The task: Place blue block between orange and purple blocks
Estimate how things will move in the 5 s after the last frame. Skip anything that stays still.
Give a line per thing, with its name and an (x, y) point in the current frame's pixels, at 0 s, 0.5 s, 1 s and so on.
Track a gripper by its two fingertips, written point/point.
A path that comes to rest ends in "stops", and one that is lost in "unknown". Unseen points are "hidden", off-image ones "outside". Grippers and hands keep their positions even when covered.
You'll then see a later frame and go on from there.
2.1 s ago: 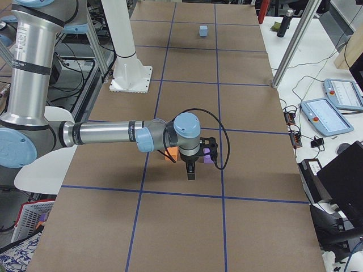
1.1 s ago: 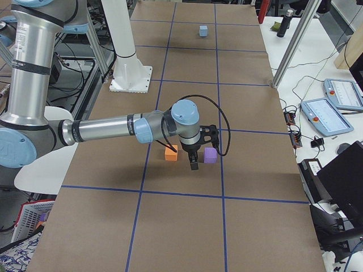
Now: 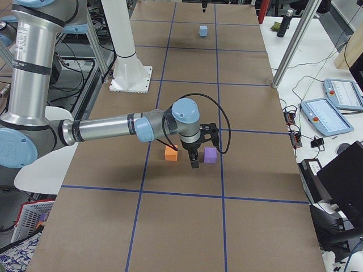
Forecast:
light blue block: (203, 31) (203, 31) (203, 31) (203, 31) (205, 31) (207, 31) (207, 43) (202, 61) (196, 78) hidden hidden
robot's left gripper: (205, 8)/(203, 13) (203, 18)/(203, 23) (201, 24)/(201, 29) (201, 28)/(201, 34) (202, 31)/(202, 35) (206, 31)/(206, 35) (207, 45)/(207, 48) (201, 67)/(201, 71) (195, 77)/(194, 82) (200, 71)/(199, 78) (213, 46)/(212, 52)
robot's right gripper: (193, 147)/(196, 165) (193, 147)/(195, 165) (192, 148)/(195, 166) (192, 148)/(195, 166) (192, 148)/(194, 166) (192, 148)/(195, 166) (192, 147)/(195, 165) (192, 147)/(195, 165) (192, 147)/(195, 165) (192, 141)/(196, 159) (199, 121)/(204, 139)

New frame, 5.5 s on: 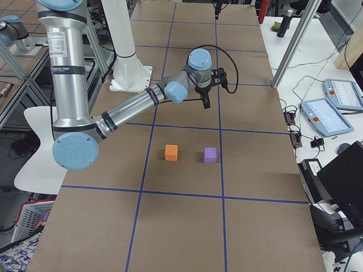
light blue block: hidden (195, 80) (195, 80) (195, 80) (195, 80) (195, 79) (197, 75) (198, 76) (197, 97) (196, 119) (193, 140)
robot's left gripper: (218, 15)/(216, 21) outside/(211, 1) outside outside outside outside outside outside outside stops
robot's right gripper: (202, 92)/(206, 107) (202, 74)/(206, 87) (194, 64)/(197, 74) (194, 66)/(196, 74) (195, 72)/(197, 80) (193, 76)/(194, 84) (195, 77)/(195, 82) (197, 73)/(198, 79) (202, 87)/(204, 93) (198, 115)/(199, 123) (191, 139)/(192, 148)

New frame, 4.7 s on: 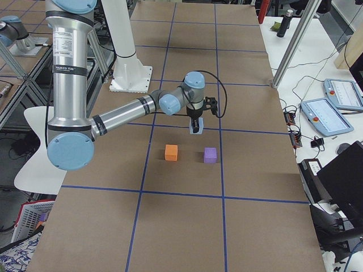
light blue block: (196, 126) (193, 142) (193, 148) (193, 153) hidden hidden hidden hidden hidden hidden hidden
robot's right gripper: (194, 125)/(195, 133) (192, 144)/(192, 153) (192, 150)/(192, 159) (191, 147)/(192, 158) (194, 145)/(196, 160) (188, 159)/(192, 177) (182, 166)/(186, 185) (184, 162)/(187, 182) stops

